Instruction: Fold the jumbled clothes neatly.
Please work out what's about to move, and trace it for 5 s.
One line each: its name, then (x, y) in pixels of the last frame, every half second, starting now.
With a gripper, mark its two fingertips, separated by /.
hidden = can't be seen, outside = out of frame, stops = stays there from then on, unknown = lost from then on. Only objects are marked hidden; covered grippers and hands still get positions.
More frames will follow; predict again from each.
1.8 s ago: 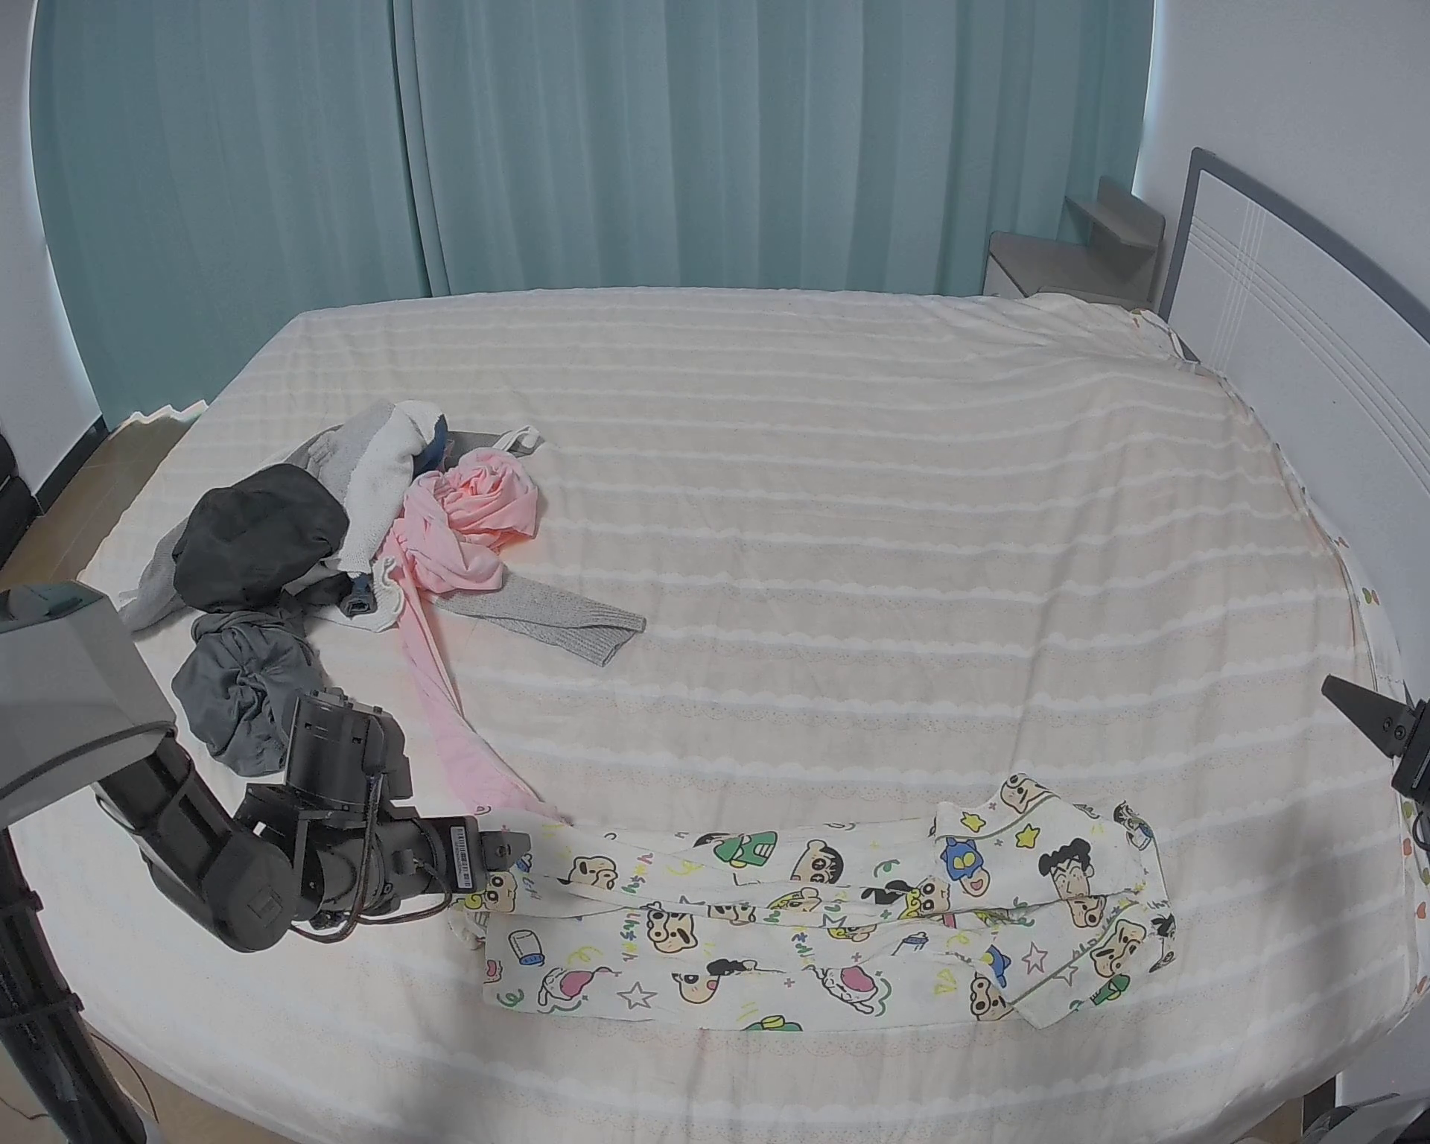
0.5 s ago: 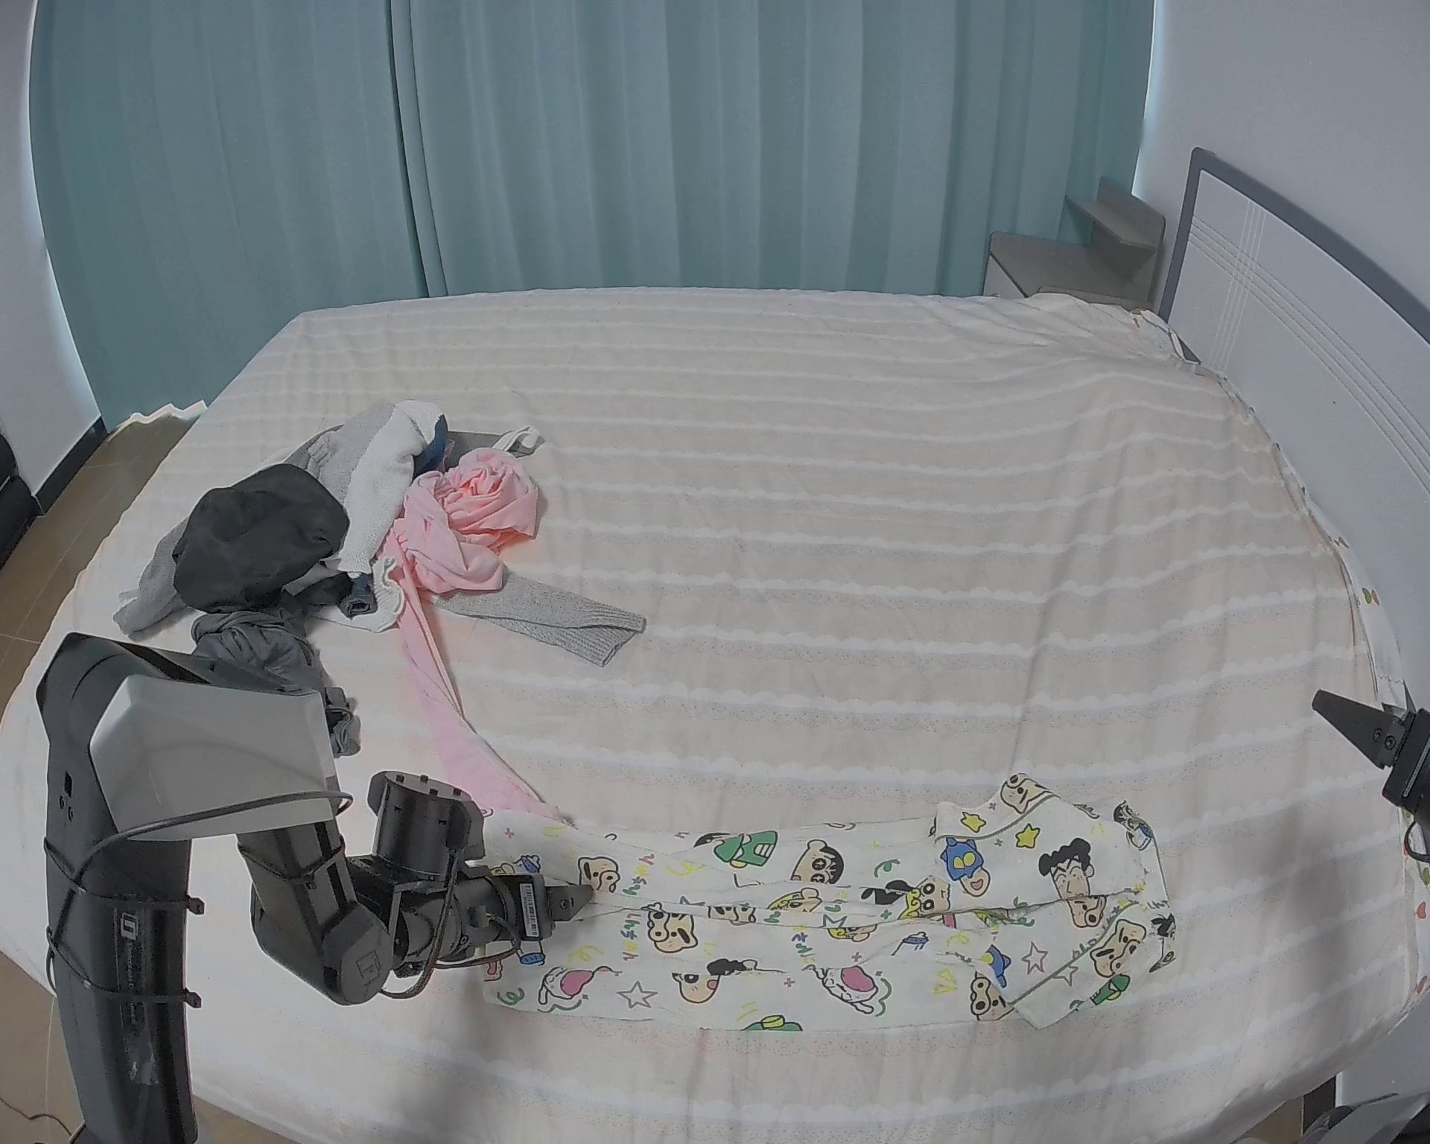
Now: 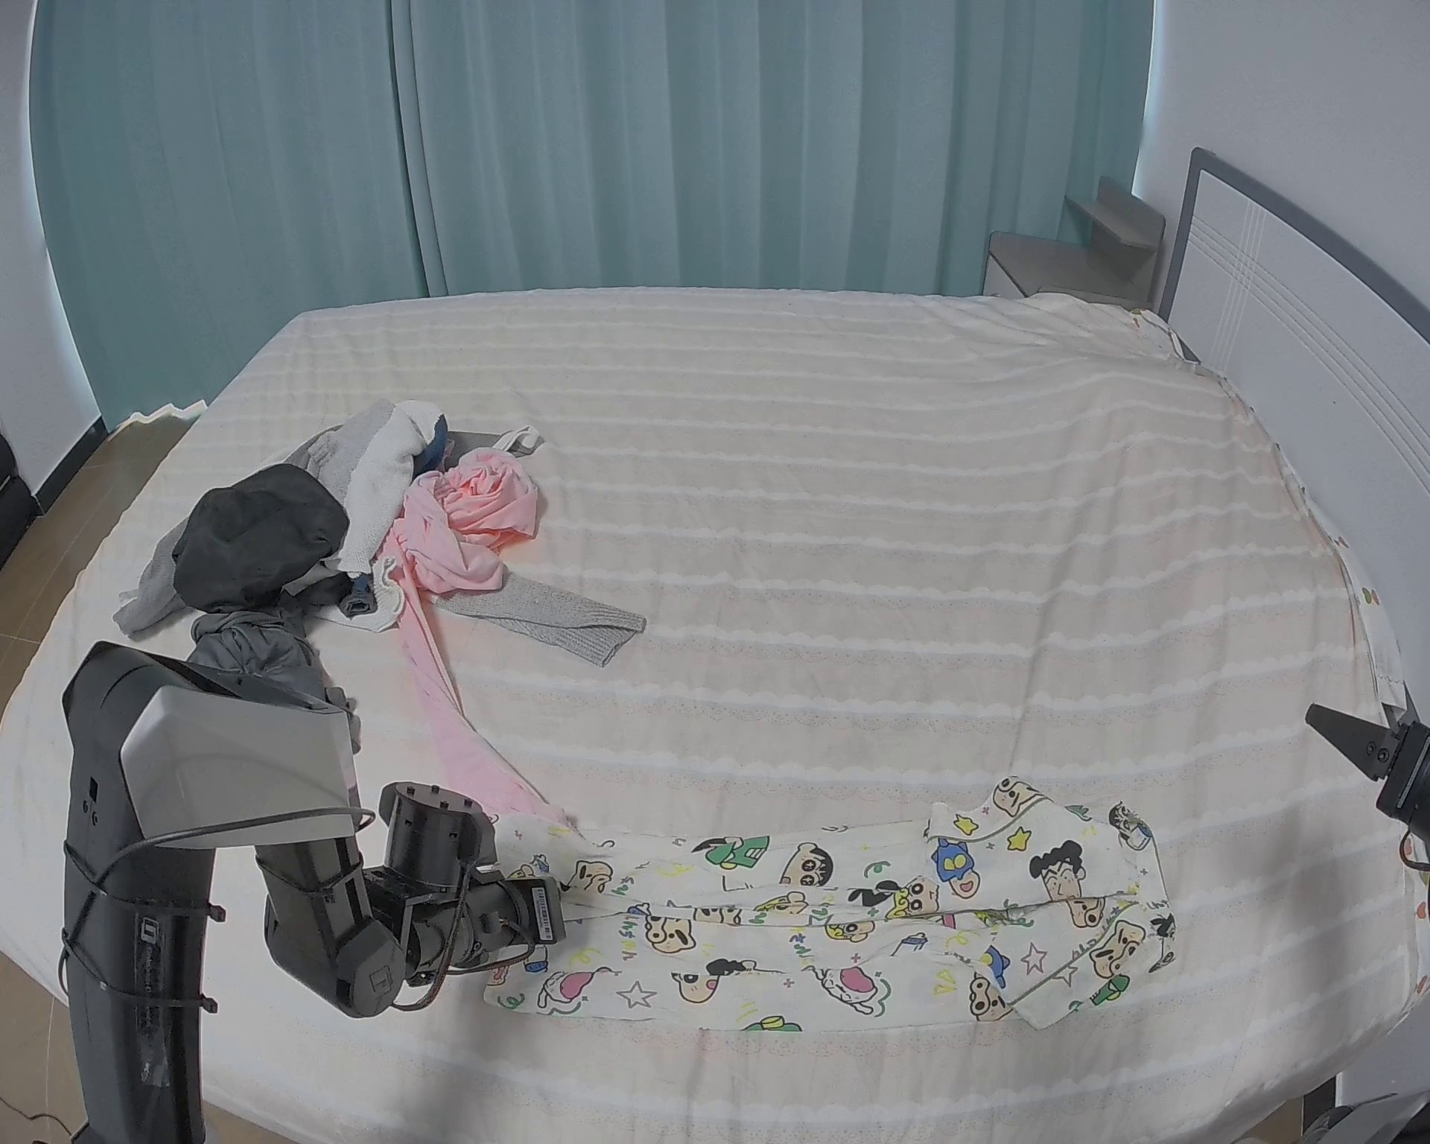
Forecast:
white cartoon-print shirt: (829, 921) (825, 923) (765, 923) (706, 923) (582, 915) (541, 909) (602, 887) (650, 880) (684, 886) (707, 887) (712, 886)
robot's left gripper: (546, 889)/(553, 889) (535, 893)/(542, 892) (484, 889)/(490, 888) (387, 868)/(393, 867) (245, 845)/(249, 842) (238, 808)/(241, 805) (418, 741)/(425, 739) (668, 688)/(677, 686) (766, 728)/(775, 726) (724, 736)/(845, 708) (639, 742)/(760, 710)
robot's right gripper: (1314, 700)/(1355, 721) (1311, 704)/(1352, 725) (1308, 707)/(1350, 729) (1307, 709)/(1349, 730) (1307, 710)/(1348, 732) (1304, 711)/(1346, 733) (1304, 711)/(1346, 733) (1304, 712)/(1346, 734) (1302, 714)/(1344, 736) (1301, 716)/(1343, 739) (1291, 736)/(1333, 752)

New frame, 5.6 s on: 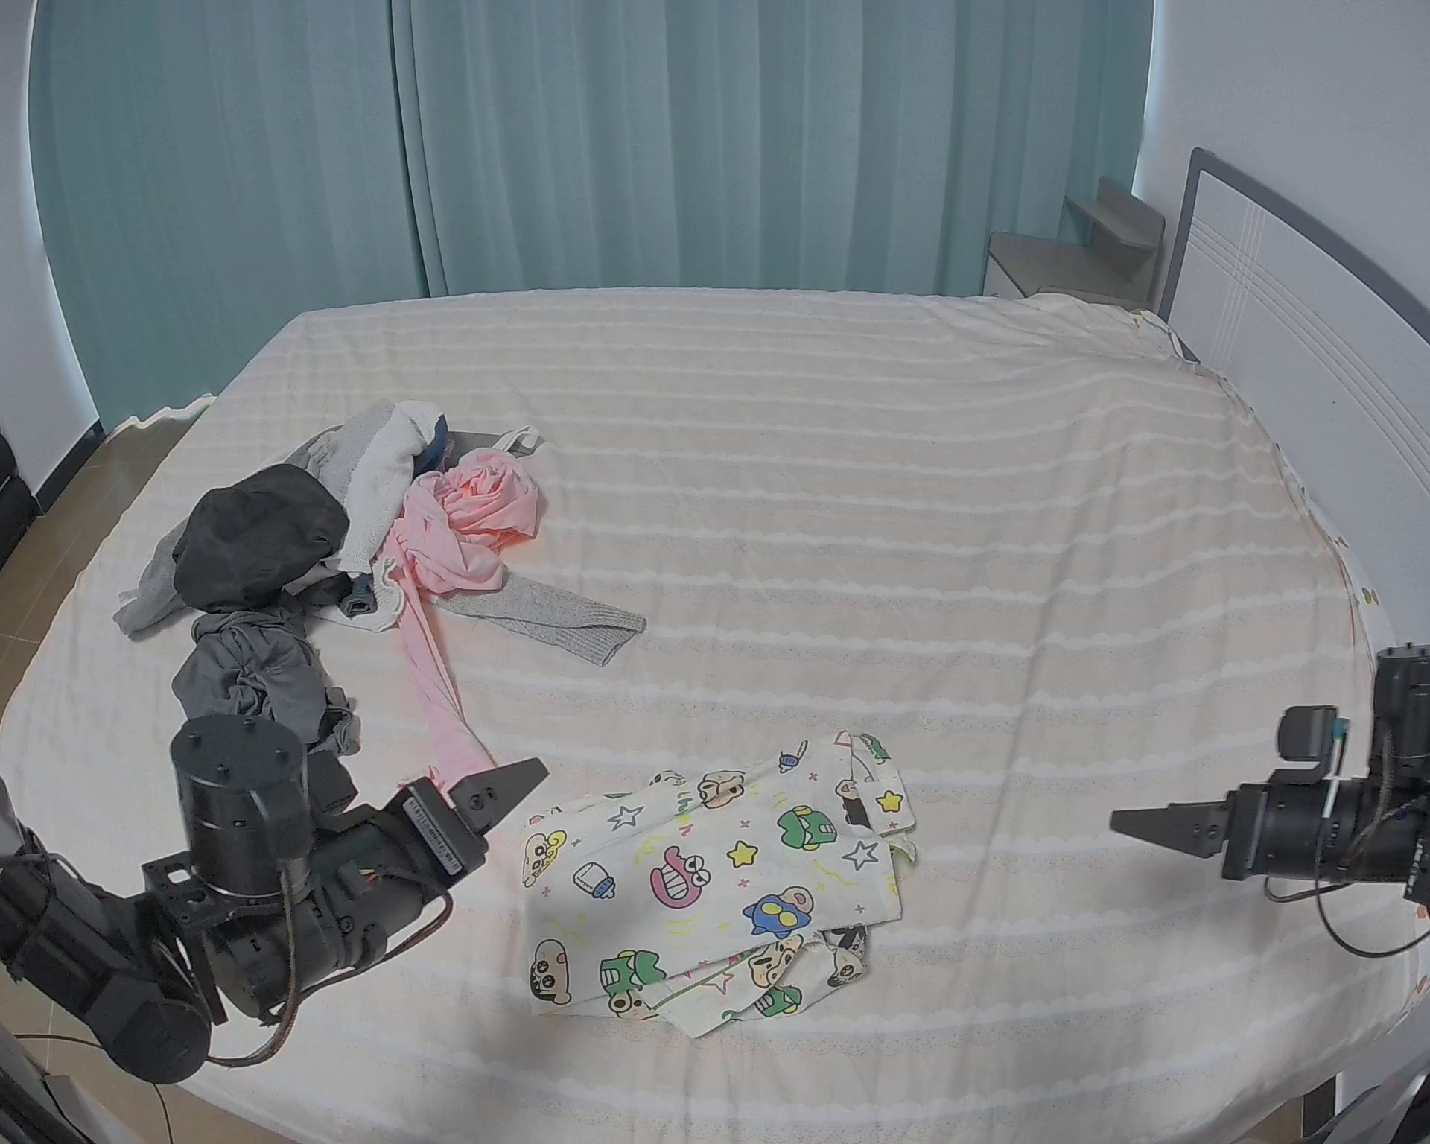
white cartoon-print shirt: (715, 885) (715, 885) (715, 885) (716, 885) (717, 885) (722, 888) (730, 894) (738, 899) stops
robot's left gripper: (455, 837)/(533, 768) (411, 861)/(467, 786) (406, 866)/(461, 790) (405, 866)/(461, 790) (405, 865)/(460, 790) (405, 866)/(460, 790) (405, 866)/(461, 791) (407, 868)/(463, 793) (424, 903)/(488, 834) (463, 930)/(536, 876) (499, 923)/(587, 904)
robot's right gripper: (1118, 804)/(1172, 797) (910, 869)/(983, 854) (829, 901)/(906, 879) (815, 903)/(887, 882) (864, 887)/(868, 887) (896, 899)/(899, 898) (922, 959)/(925, 958) (928, 977)/(935, 973) (958, 907)/(1037, 876) (1175, 788)/(1229, 782) (1221, 852)/(1263, 847)

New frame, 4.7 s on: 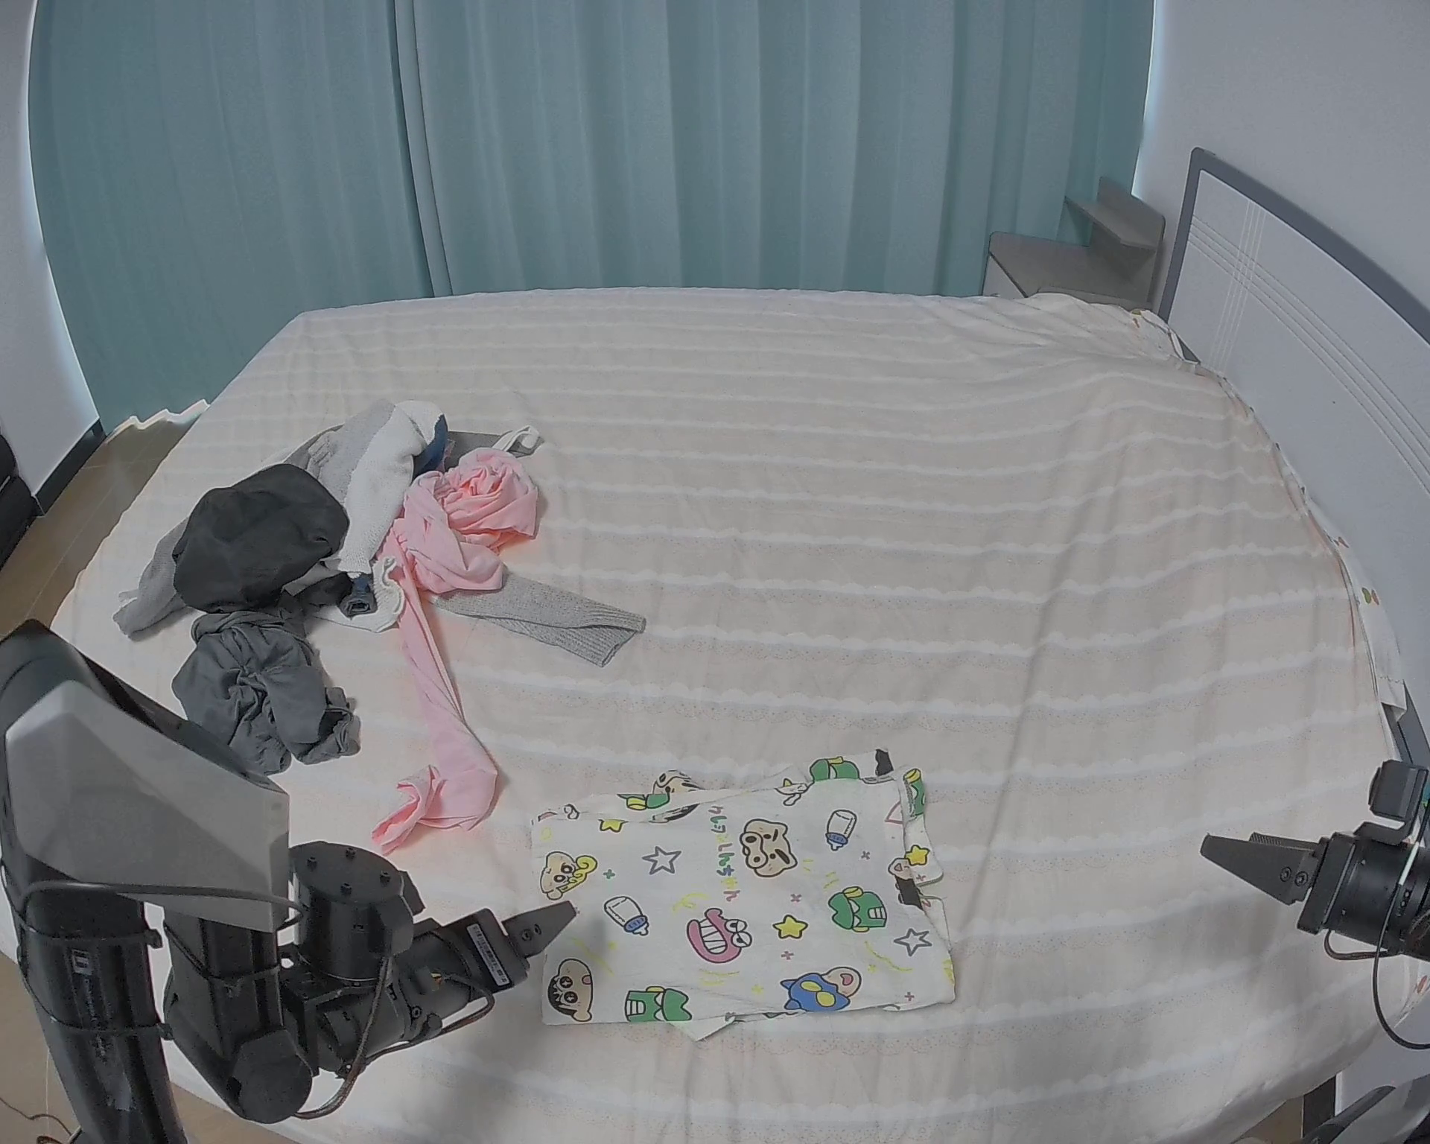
white cartoon-print shirt: (740, 900) (740, 900) (740, 900) (732, 904) (635, 901) (516, 896) (440, 893) (427, 892) stops
robot's left gripper: (480, 942)/(563, 906) (523, 905)/(606, 886) (562, 899)/(640, 882) (597, 900)/(604, 899) (508, 892)/(515, 890) (368, 889)/(374, 886) (280, 903)/(285, 898) (234, 871)/(277, 826) (200, 738)/(214, 733) (242, 952)/(183, 1074) (288, 1136)/outside
robot's right gripper: (1209, 831)/(1253, 829) (1227, 873)/(1264, 859) (1231, 881)/(1266, 863) (1227, 888)/(1263, 870) (1226, 887)/(1262, 871) (1225, 887)/(1262, 871) (1237, 858)/(1272, 845) (1252, 839)/(1289, 831) (1279, 915)/(1314, 882) (1275, 1073)/(1318, 978) (1284, 1064)/(1345, 963)

